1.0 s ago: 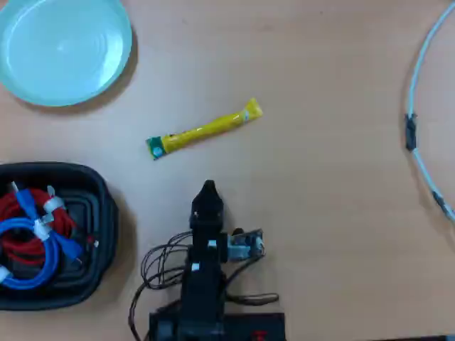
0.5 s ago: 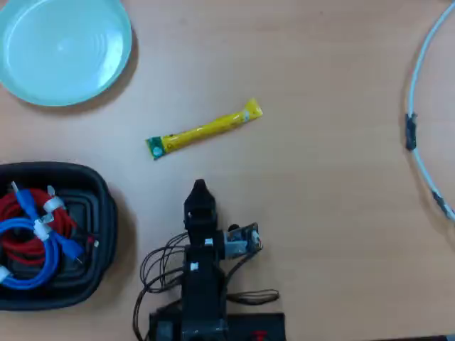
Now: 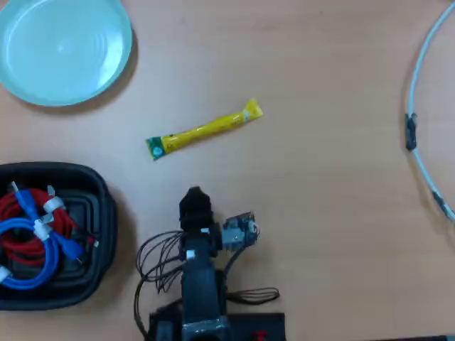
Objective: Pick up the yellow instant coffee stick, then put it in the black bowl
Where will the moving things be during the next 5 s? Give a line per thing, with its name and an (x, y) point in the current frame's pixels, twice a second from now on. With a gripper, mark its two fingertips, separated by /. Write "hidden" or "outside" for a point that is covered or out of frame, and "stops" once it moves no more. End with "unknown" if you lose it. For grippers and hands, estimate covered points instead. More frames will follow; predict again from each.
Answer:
yellow instant coffee stick: (205, 131) (205, 131) (205, 131) (205, 131) (205, 131) (208, 135) (209, 145) (196, 145) (179, 136) (124, 151) (69, 194)
gripper: (188, 201)/(192, 223) (184, 175)/(192, 198) (176, 140)/(191, 158) (177, 136)/(192, 152) (178, 133)/(192, 148) (192, 149)/(192, 149) (193, 157)/(193, 157) (184, 157)/(184, 157) (167, 144)/(167, 144) (116, 160)/(116, 161) (60, 200)/(61, 200)

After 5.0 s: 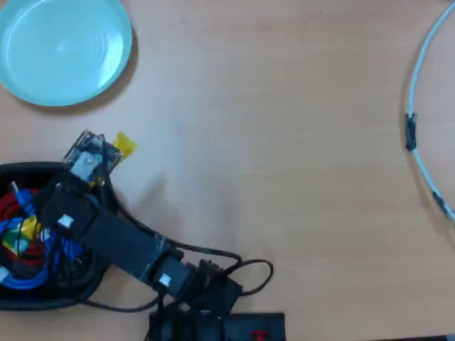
yellow instant coffee stick: (69, 194) (42, 208) (30, 216) (27, 221) (25, 225) (24, 227) (26, 228) (32, 228) (36, 227) stops
coiled blue cable: (30, 247) (30, 247) (30, 247) (30, 247) (30, 247) (31, 247) (33, 247) (38, 247) stops
coiled red cable: (35, 226) (35, 226) (35, 226) (35, 226) (35, 226) (36, 226) (37, 227) (42, 227) stops
gripper: (60, 200)/(61, 200) (19, 215)/(20, 215) (6, 236)/(7, 236) outside outside outside outside/(25, 245) outside/(47, 232) (94, 112)/(118, 151) (180, 140)/(189, 178) (202, 170)/(202, 208)

